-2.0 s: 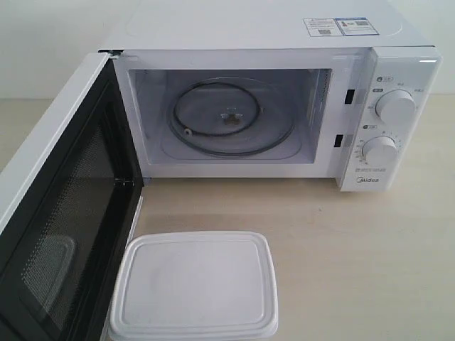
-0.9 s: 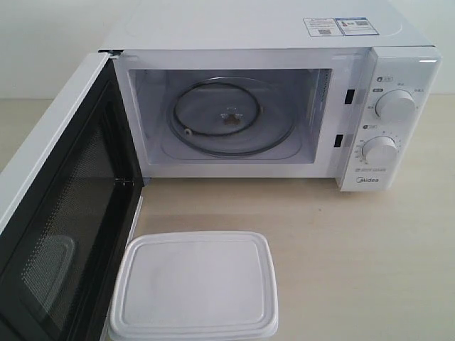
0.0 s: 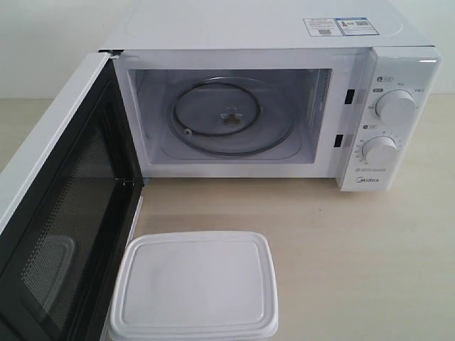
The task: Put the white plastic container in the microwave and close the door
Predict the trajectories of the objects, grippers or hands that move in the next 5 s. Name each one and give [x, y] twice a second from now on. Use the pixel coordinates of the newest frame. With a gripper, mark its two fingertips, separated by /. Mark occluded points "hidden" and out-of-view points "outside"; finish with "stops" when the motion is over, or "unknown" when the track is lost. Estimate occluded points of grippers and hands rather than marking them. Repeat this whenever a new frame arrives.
white plastic container: [194, 286] [194, 286] [194, 286] [194, 286] [194, 286] [201, 273] [203, 268] [202, 266] [197, 259] stops
robot's right gripper: outside outside [338, 283]/[338, 283] outside outside [263, 232]/[263, 232] [290, 308]/[291, 308] [281, 288]/[282, 288] [266, 205]/[266, 205] [242, 233]/[242, 233] [241, 304]/[241, 304]

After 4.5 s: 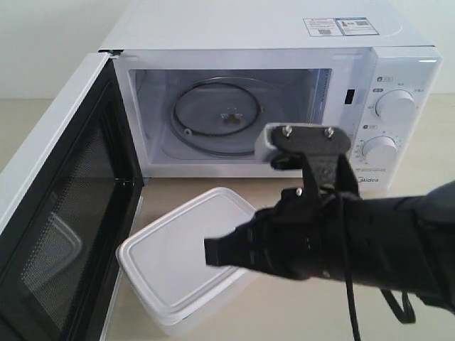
white plastic container: [197, 259] [197, 259] [197, 259] [197, 259] [196, 256] [195, 254] [194, 251] [194, 251] [191, 250] [182, 249] [199, 253]
robot's right gripper: [242, 233]/[242, 233] [241, 304]/[241, 304] [241, 317]/[241, 317] [275, 269]/[275, 269] [269, 201]/[269, 201] [231, 215]/[231, 215] [239, 282]/[242, 283] [223, 262]/[251, 281] [226, 242]/[252, 265] [216, 255]/[224, 262] [238, 252]/[245, 258]

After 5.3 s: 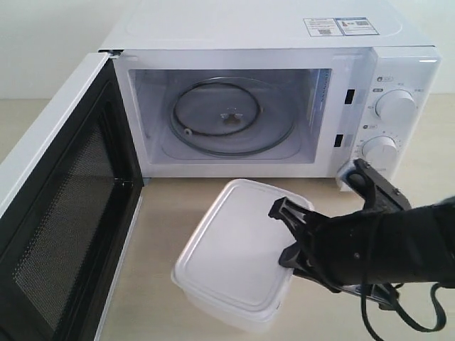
white plastic container: [242, 254] [267, 241] [261, 252] [236, 232] [238, 240] [224, 208] [219, 171] [219, 142] [223, 125] [225, 114] [225, 114]
robot's right gripper: [281, 258]/[289, 264] [295, 245]/[302, 253] [301, 271]/[307, 279] [275, 252]/[279, 260] [275, 258]/[279, 265] [254, 223]/[257, 230] [223, 184]/[226, 190] [252, 156]/[254, 163] [247, 122]/[249, 128] [237, 124]/[238, 131] [234, 126]/[235, 132]

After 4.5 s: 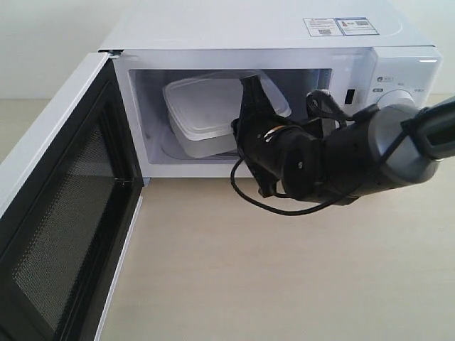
robot's right gripper: [237, 124]/[238, 131] [234, 126]/[235, 132] [227, 102]/[236, 132] [218, 99]/[239, 125] [214, 136]/[215, 136] [198, 131]/[199, 131] [190, 147]/[191, 147] [162, 151]/[163, 151] [173, 235]/[174, 235] [212, 235]/[214, 235] [245, 197]/[246, 196]

